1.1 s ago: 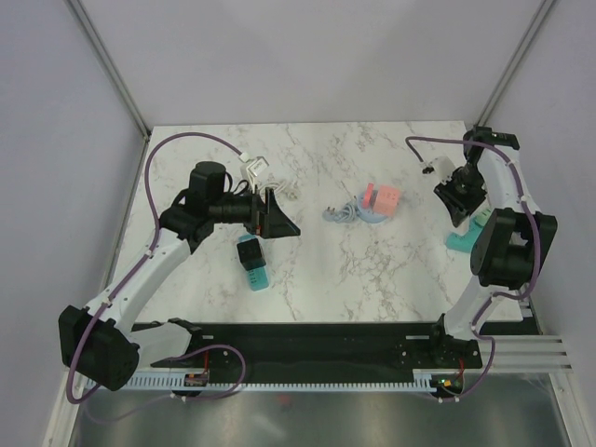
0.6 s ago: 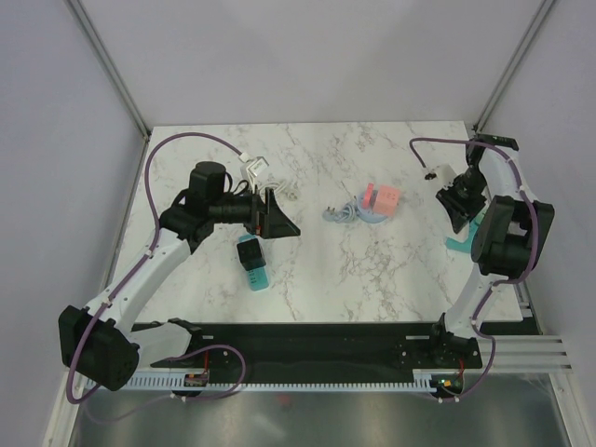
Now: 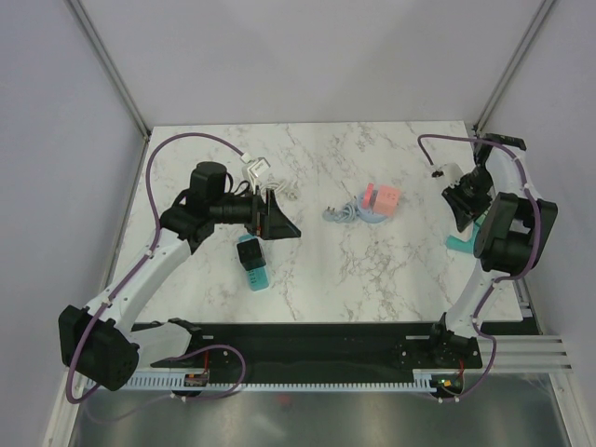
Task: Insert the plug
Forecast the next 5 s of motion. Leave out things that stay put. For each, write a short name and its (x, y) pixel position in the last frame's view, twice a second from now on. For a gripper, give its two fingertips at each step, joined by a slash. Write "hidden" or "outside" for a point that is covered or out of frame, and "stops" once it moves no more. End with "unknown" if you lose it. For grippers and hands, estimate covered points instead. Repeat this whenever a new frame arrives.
white cube plug: (465, 230) (463, 228) (463, 228) (460, 233) (459, 238) (464, 243) (469, 248) stops
teal triangular power strip: (476, 239) (476, 239) (476, 239) (475, 243) (474, 248) (477, 254) (480, 259) stops
robot's right gripper: (460, 229)/(466, 225) (458, 226)/(464, 222) (459, 228)/(465, 223) (454, 232)/(461, 227) (449, 232)/(457, 227) (458, 239)/(466, 234) (462, 246)/(471, 242) (463, 241)/(473, 238) (462, 240)/(471, 236) (449, 251)/(474, 242) (456, 226)/(484, 215)

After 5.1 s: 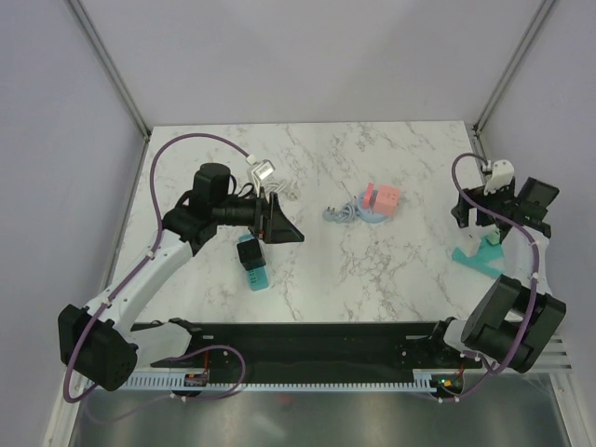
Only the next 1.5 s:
robot's left gripper: (291, 229)/(303, 237) (284, 207)/(301, 216) (268, 191)/(288, 199) (262, 192)/(283, 201)
robot's right gripper: (454, 210)/(484, 202) (455, 146)/(480, 164) (355, 194)/(376, 199) (362, 188)/(383, 191)

